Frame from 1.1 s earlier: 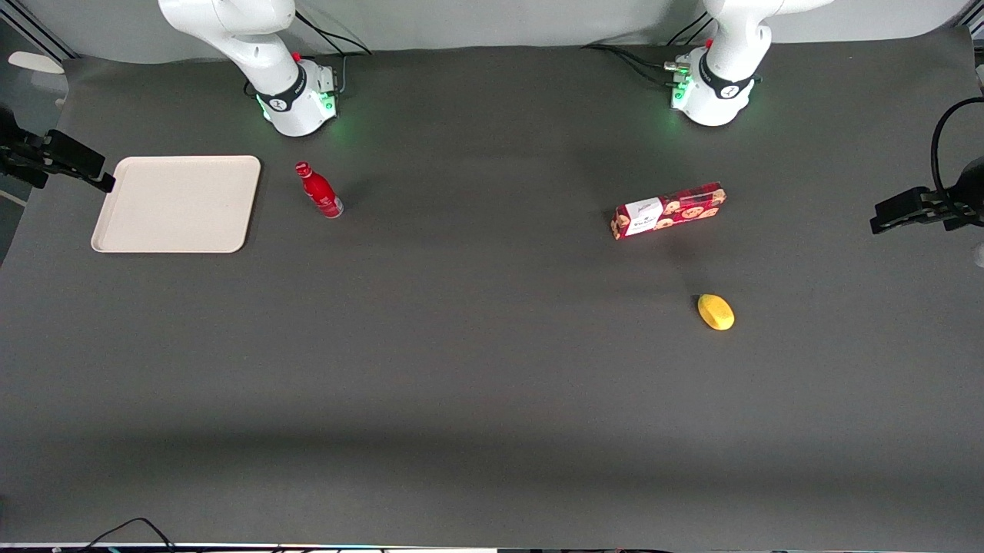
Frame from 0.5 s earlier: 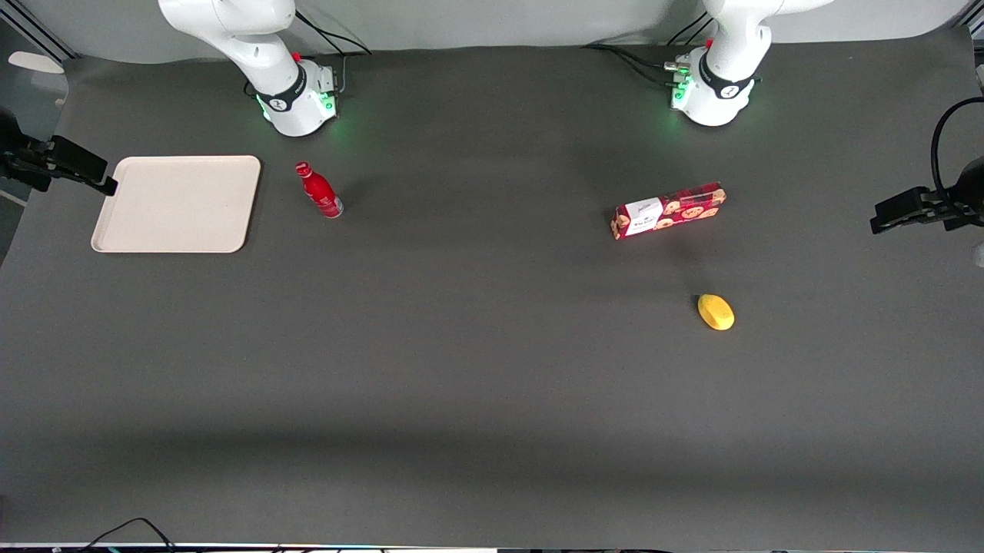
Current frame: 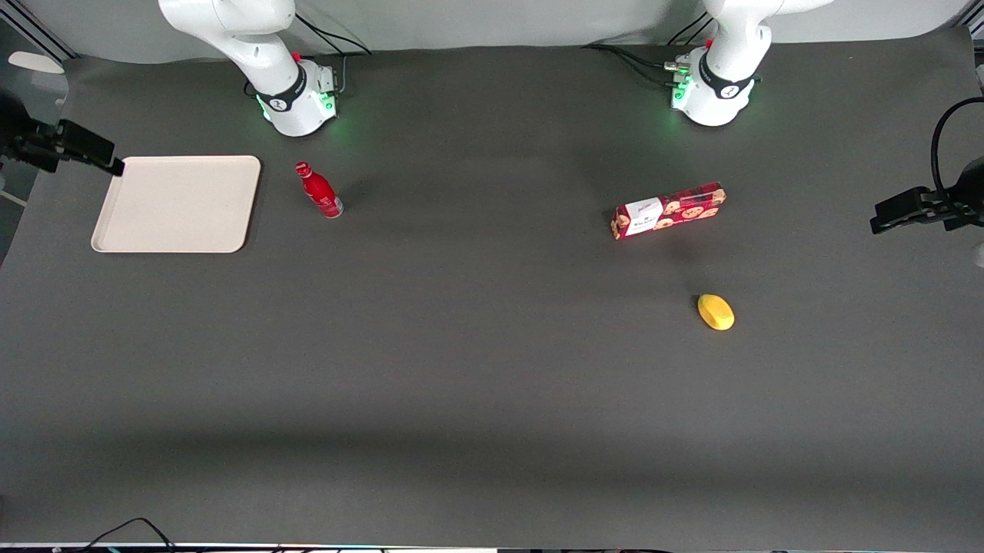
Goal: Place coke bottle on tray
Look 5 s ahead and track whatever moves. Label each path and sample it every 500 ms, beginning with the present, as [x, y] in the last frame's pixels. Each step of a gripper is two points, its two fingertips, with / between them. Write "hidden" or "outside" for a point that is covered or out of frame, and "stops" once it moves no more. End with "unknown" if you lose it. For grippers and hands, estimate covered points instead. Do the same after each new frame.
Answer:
red coke bottle: [321, 190] [321, 190] [321, 190] [321, 190] [321, 190] [321, 191] [321, 192] [299, 184] [232, 160] [107, 150] [90, 186]
gripper: [62, 167]/[122, 170] [177, 133]/[228, 136] [256, 170]/[301, 175] [278, 179]/[319, 185] [281, 176]/[320, 182] [291, 175]/[318, 180] [300, 177]/[312, 179] [296, 170]/[310, 172] [195, 142]/[210, 142] [58, 130]/[74, 129] [38, 182]/[53, 180]

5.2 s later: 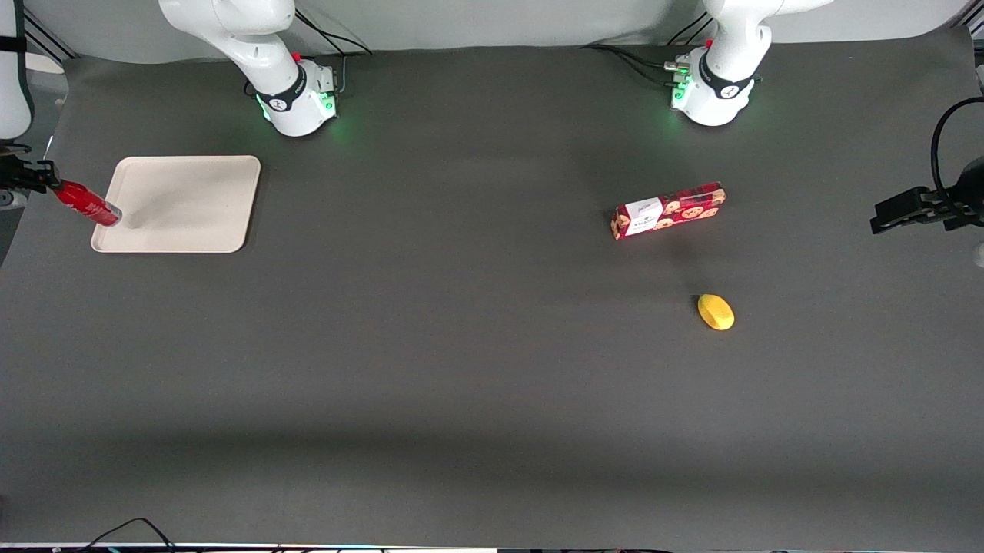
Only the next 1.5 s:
red coke bottle: [86, 201] [105, 210] stops
gripper: [48, 192]/[63, 190] [68, 202]/[82, 200] [44, 199]/[86, 193] outside/[48, 179]

